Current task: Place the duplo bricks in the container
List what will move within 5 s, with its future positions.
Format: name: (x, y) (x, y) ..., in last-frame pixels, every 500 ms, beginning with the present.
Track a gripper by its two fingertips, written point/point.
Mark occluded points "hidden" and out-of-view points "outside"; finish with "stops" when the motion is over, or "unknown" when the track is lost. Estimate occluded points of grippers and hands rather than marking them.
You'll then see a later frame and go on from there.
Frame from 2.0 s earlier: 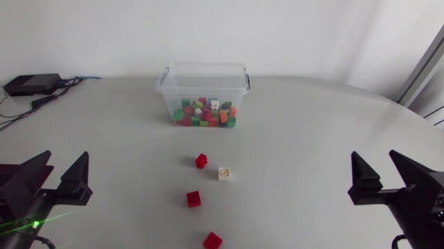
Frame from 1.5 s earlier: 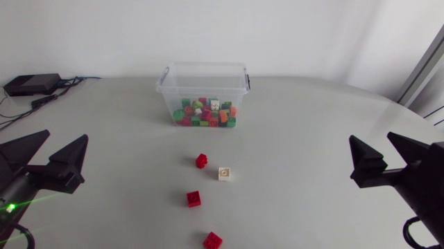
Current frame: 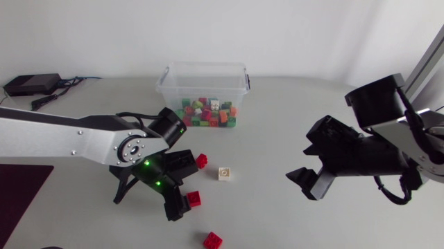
red duplo brick: (194, 199) (194, 199) (191, 196) (179, 178) (167, 161) (165, 137) (168, 112) (180, 86) (189, 80) (194, 111) (189, 111)
white duplo brick: (224, 174) (224, 174) (224, 174) (224, 174) (224, 174) (223, 173) (222, 171) (231, 153) (237, 135) (237, 100) (234, 63)
robot's left gripper: (181, 188)/(189, 215) (187, 194)/(192, 215) (196, 198)/(199, 215) (185, 201)/(186, 213) (170, 162)/(172, 173) (169, 130)/(172, 140) (173, 109)/(177, 118) (182, 74)/(188, 79) (187, 67)/(194, 71) (177, 67)/(197, 76) (185, 120)/(203, 138)
robot's right gripper: (285, 181)/(304, 157) (266, 194)/(281, 165) (254, 201)/(264, 172) (229, 195)/(235, 170) (221, 187)/(226, 164) (228, 188)/(231, 167) (224, 181)/(225, 170) (231, 168)/(233, 160) (237, 149)/(239, 141) (232, 109)/(236, 102) (231, 72)/(236, 66)

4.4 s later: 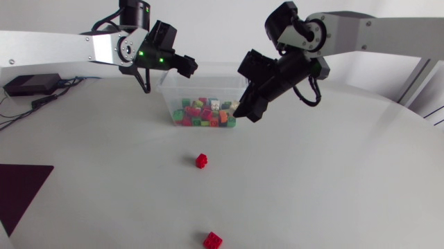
white duplo brick: (237, 109) (234, 66) (233, 51) (230, 49) (225, 67) (228, 96) (232, 115) stops
red duplo brick: (201, 161) (201, 161) (201, 161) hidden (201, 160) (201, 160) hidden (201, 160) (193, 149) (177, 129) (165, 116)
robot's left gripper: (180, 63)/(198, 71) (184, 116)/(201, 133) (187, 145)/(205, 160) (194, 157)/(205, 166) (192, 161)/(199, 166) (188, 146)/(196, 152) (188, 156)/(204, 170) (194, 159)/(204, 167) (191, 161)/(197, 166) (169, 133)/(176, 138) (158, 122)/(165, 125)
robot's right gripper: (233, 117)/(237, 110) (231, 75)/(237, 70) (231, 58)/(237, 54) (228, 60)/(234, 57) (220, 67)/(226, 64) (215, 75)/(234, 65) (232, 82)/(253, 70) (247, 129)/(266, 108) (238, 196)/(252, 167) (224, 234)/(237, 202) (218, 247)/(230, 216)

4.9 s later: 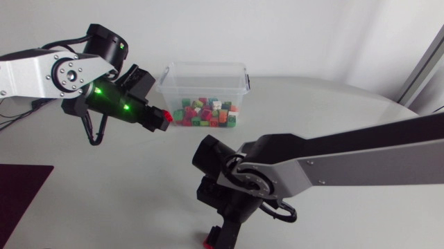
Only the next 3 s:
red duplo brick: (166, 117) (159, 113) (157, 112) (154, 114) (177, 137) (196, 152) (205, 154)
red duplo brick: (212, 241) hidden (227, 219) (228, 220) (229, 220) (235, 214) (245, 204)
robot's left gripper: (160, 123)/(167, 127) (155, 119)/(162, 123) (152, 118)/(159, 122) (150, 111)/(158, 116) (159, 102)/(166, 107) (162, 117)/(175, 131) (171, 128)/(183, 149)
robot's right gripper: (218, 245)/(231, 213) outside/(230, 221) (231, 230)/(243, 203) (246, 240)/(242, 203) (241, 240)/(233, 207) (234, 234)/(228, 215) (240, 222)/(237, 210)

